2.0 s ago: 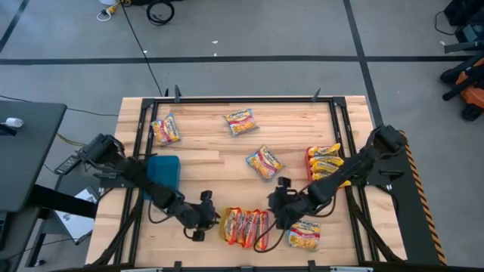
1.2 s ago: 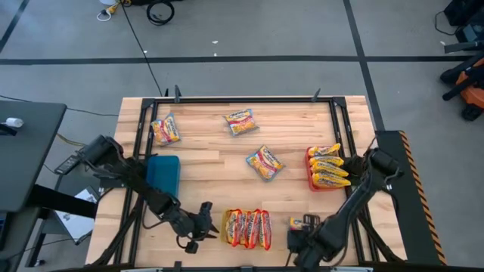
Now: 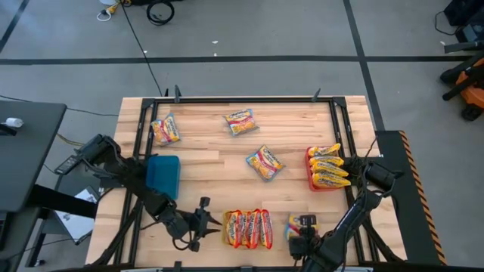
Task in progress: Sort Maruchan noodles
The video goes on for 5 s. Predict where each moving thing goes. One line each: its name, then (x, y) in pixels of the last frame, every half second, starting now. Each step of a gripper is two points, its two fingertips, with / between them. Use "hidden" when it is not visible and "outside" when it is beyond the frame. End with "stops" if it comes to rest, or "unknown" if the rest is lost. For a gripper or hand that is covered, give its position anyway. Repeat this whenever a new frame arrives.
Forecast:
blue plastic bin: (162, 178) (162, 178) (162, 178) (162, 178) (162, 178) (162, 178) (162, 178) (162, 178) (162, 178) (164, 181) (168, 186)
blue-edged Maruchan noodle packet: (302, 229) (286, 219) (260, 218) (239, 223) (227, 228) (226, 228) (226, 217) (202, 202) (172, 188) (155, 188) (155, 196)
robot's left gripper: (222, 226)/(221, 232) (217, 197)/(217, 203) (229, 197)/(229, 205) (241, 212)/(237, 226) (233, 218)/(226, 236) (234, 223)/(228, 236) (232, 216)/(230, 220) (190, 174)/(189, 178) (154, 174)/(154, 178) (149, 183)/(149, 187) (158, 192)/(157, 196)
robot's right gripper: (303, 241)/(302, 234) (302, 221)/(302, 221) (270, 211)/(270, 210) (249, 246)/(249, 246) (240, 236)/(240, 235) (235, 223)/(234, 222) (250, 215)/(248, 204) (258, 201)/(257, 190) (243, 188)/(243, 179) (241, 189)/(240, 180) (241, 193)/(240, 183)

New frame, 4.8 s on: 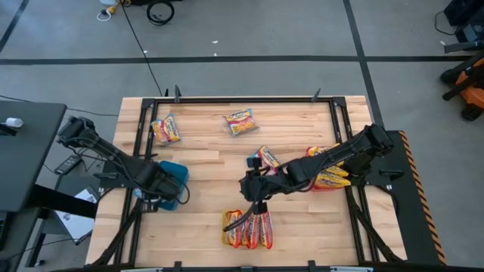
blue plastic bin: (167, 185) (169, 188) (169, 188) (169, 188) (169, 190) (168, 192) (166, 196) (163, 199) (163, 201) (163, 202) (163, 197)
blue-edged Maruchan noodle packet: (153, 194) (159, 198) (160, 199) (160, 199) (161, 201) (161, 202) (160, 203) (160, 205) stops
robot's left gripper: (152, 190)/(152, 194) (160, 190)/(159, 195) (156, 191)/(153, 202) (169, 191)/(166, 202) (170, 198)/(168, 205) (169, 203)/(168, 204) (167, 201)/(167, 202) (167, 201)/(166, 202) (165, 204)/(165, 205) (163, 207)/(163, 208) (167, 208)/(167, 209)
robot's right gripper: (240, 191)/(240, 182) (238, 188)/(238, 179) (230, 181)/(231, 172) (201, 187)/(201, 178) (192, 183)/(194, 173) (190, 167)/(194, 158) (193, 192)/(193, 181) (190, 210)/(189, 199) (184, 185)/(185, 175) (184, 198)/(182, 187) (186, 201)/(182, 192)

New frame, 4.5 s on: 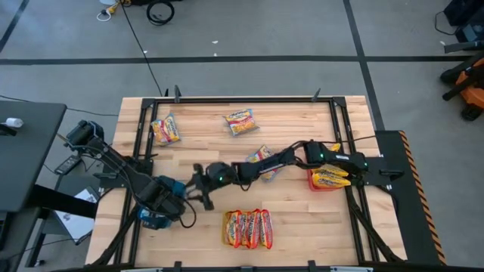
blue plastic bin: (163, 202) (163, 197) (164, 191) (165, 186) (167, 191) (168, 196) stops
blue-edged Maruchan noodle packet: (159, 209) (159, 207) (160, 205) (160, 203) (164, 205) (167, 207) (170, 209) stops
blue-edged Maruchan noodle packet: (265, 163) (265, 163) (266, 163) (266, 163) (267, 163) (267, 163) (267, 163) hidden hidden (208, 177) (199, 180)
robot's left gripper: (163, 207)/(163, 208) (167, 208)/(167, 209) (169, 206)/(168, 207) (168, 210)/(167, 210) (165, 210)/(164, 210) (170, 207)/(170, 208) (172, 207)/(171, 211) (172, 187)/(171, 196) (187, 169)/(188, 178) (202, 164)/(204, 176) (205, 161)/(212, 170)
robot's right gripper: (184, 198)/(182, 187) (186, 201)/(182, 192) (186, 188)/(184, 181) (185, 176)/(184, 171) (190, 180)/(188, 172) (221, 195)/(217, 186) (234, 190)/(232, 181) (261, 175)/(261, 165) (279, 170)/(280, 161) (246, 175)/(246, 166) (256, 176)/(256, 167)

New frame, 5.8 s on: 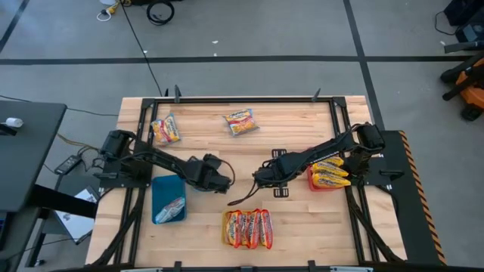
blue-edged Maruchan noodle packet: (202, 177) (208, 168) (206, 171) (172, 184) (167, 193) (162, 202) stops
robot's left gripper: (208, 170)/(215, 176) (223, 171)/(224, 172) (211, 171)/(211, 172) (175, 181)/(175, 181) (173, 194)/(173, 194) (167, 202)/(167, 202) (161, 208)/(161, 208) (170, 202)/(169, 205) (174, 191)/(172, 201) (170, 178)/(171, 187) (146, 180)/(148, 188)
robot's right gripper: (277, 178)/(277, 169) (280, 177)/(279, 168) (280, 175)/(281, 165) (276, 176)/(278, 167) (274, 178)/(276, 169) (273, 178)/(276, 169) (266, 177)/(268, 168) (267, 180)/(268, 171) (267, 180)/(268, 171) (243, 189)/(243, 179) (238, 188)/(238, 178)

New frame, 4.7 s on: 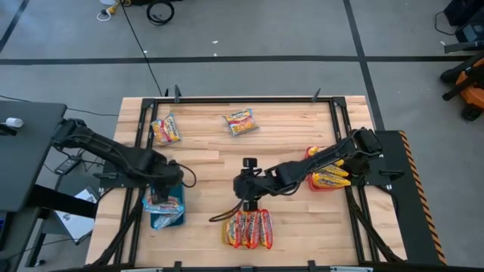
blue plastic bin: (168, 202) (168, 202) (177, 203) (188, 206) (198, 209) (198, 209) (198, 209) (198, 210) (200, 215) (196, 205) (194, 185)
blue-edged Maruchan noodle packet: (169, 216) (169, 216) (179, 218) (190, 220) (200, 223) (200, 223) (199, 222) (199, 223) (201, 227) (198, 216) (196, 196)
blue-edged Maruchan noodle packet: (163, 205) (163, 205) (175, 205) (188, 205) (199, 204) (199, 202) (198, 202) (198, 202) (199, 208) (198, 201) (196, 181)
robot's left gripper: (164, 181)/(165, 189) (141, 185)/(143, 194) (150, 202)/(151, 210) (174, 199)/(173, 208) (181, 197)/(180, 205) (187, 181)/(186, 190) (196, 186)/(195, 195) (197, 190)/(195, 198) (202, 190)/(200, 198) (202, 183)/(200, 191) (193, 161)/(195, 167)
robot's right gripper: (236, 189)/(236, 179) (240, 186)/(240, 176) (241, 192)/(241, 182) (231, 193)/(231, 183) (215, 209)/(213, 198) (206, 212)/(204, 198) (204, 213)/(202, 200) (200, 200)/(200, 187) (197, 211)/(197, 198) (208, 236)/(203, 222) (205, 219)/(203, 205)

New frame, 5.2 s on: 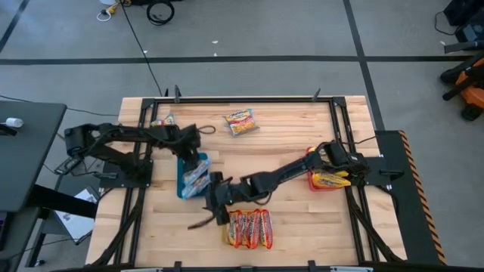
blue plastic bin: (194, 175) (194, 168) (195, 174) (195, 180) (196, 179) (197, 167) (197, 167) (201, 165) (206, 172) (208, 170) (210, 166)
blue-edged Maruchan noodle packet: (196, 186) (197, 177) (197, 181) (198, 186) (199, 184) (202, 172) (202, 172) (206, 168) (209, 172) (212, 170) (215, 167)
blue-edged Maruchan noodle packet: (196, 172) (197, 163) (197, 169) (197, 175) (197, 174) (198, 162) (198, 162) (201, 159) (204, 164) (207, 163) (209, 160)
robot's left gripper: (192, 154)/(194, 161) (197, 147)/(199, 152) (205, 161)/(204, 168) (200, 162)/(200, 169) (200, 156)/(200, 162) (194, 144)/(197, 149) (194, 144)/(197, 149) (196, 146)/(198, 151) (203, 158)/(202, 165) (201, 151)/(202, 157) (199, 147)/(201, 153)
robot's right gripper: (203, 207)/(202, 194) (203, 205)/(199, 192) (206, 190)/(204, 178) (200, 197)/(197, 184) (205, 211)/(203, 199) (208, 194)/(207, 183) (209, 190)/(206, 180) (209, 187)/(208, 181) (209, 187)/(209, 186) (215, 185)/(212, 179) (229, 183)/(226, 175)

